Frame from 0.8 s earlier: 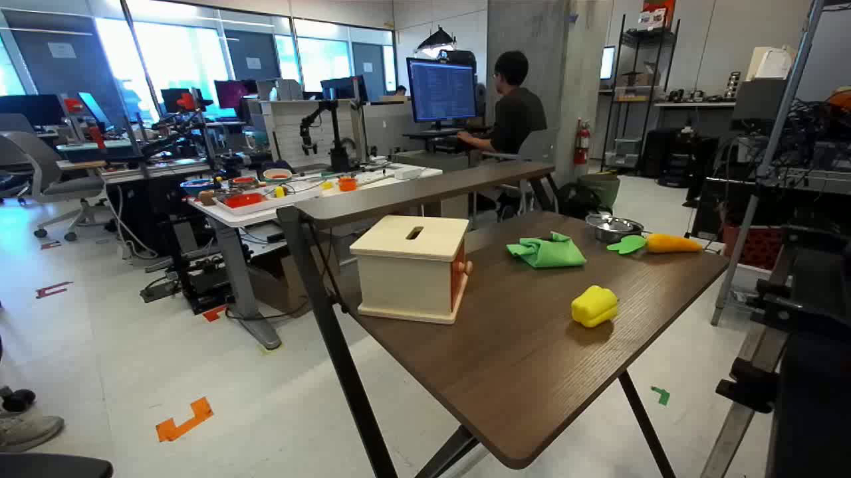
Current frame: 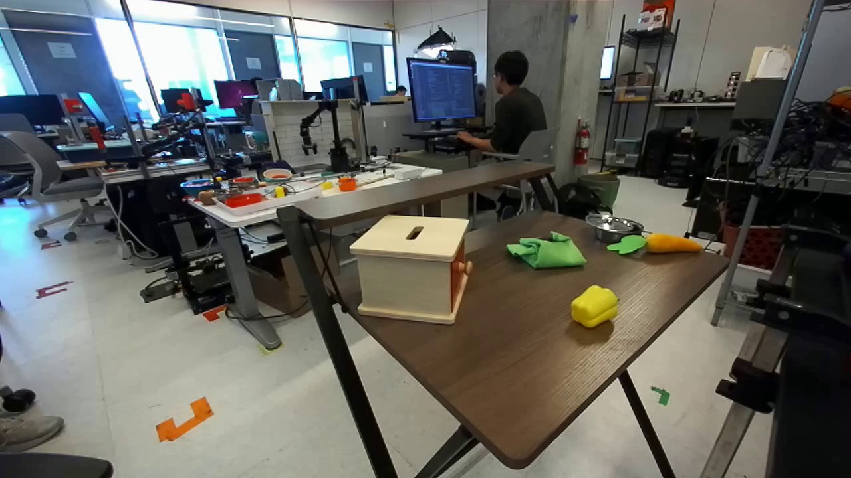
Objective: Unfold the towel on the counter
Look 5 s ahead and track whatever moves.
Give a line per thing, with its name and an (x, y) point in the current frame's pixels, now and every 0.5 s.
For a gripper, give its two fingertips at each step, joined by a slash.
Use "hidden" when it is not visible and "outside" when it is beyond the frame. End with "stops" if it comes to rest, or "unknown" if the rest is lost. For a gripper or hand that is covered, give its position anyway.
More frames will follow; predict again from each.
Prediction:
gripper: outside (819, 64)/(800, 56) (704, 107)/(666, 104) (681, 120)/(642, 118) (670, 136)/(635, 137) (645, 181)/(614, 187) (625, 191)/(594, 200) (611, 202)/(580, 212) (599, 212)/(569, 223) (590, 221)/(561, 232) (578, 229)/(556, 238)

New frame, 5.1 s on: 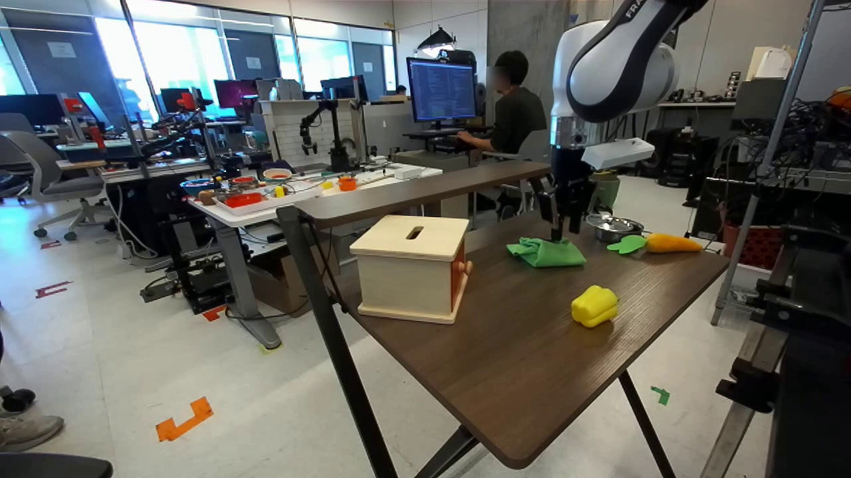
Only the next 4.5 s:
green towel: (548, 252) (548, 251) (548, 250) (547, 242) (542, 251) (547, 262) (558, 273) (566, 281) stops
yellow toy bell pepper: (594, 307) (594, 307) (594, 307) (594, 307) (594, 307) (612, 340) (640, 395) (664, 439) hidden hidden
gripper: (574, 233)/(557, 239) (563, 241)/(563, 242) (563, 236)/(562, 237) (554, 215)/(554, 215) (540, 220)/(540, 220) (564, 255)/(563, 255) (606, 289)/(606, 289) (635, 315)/(636, 323) (619, 286)/(617, 305) (597, 207)/(583, 216)

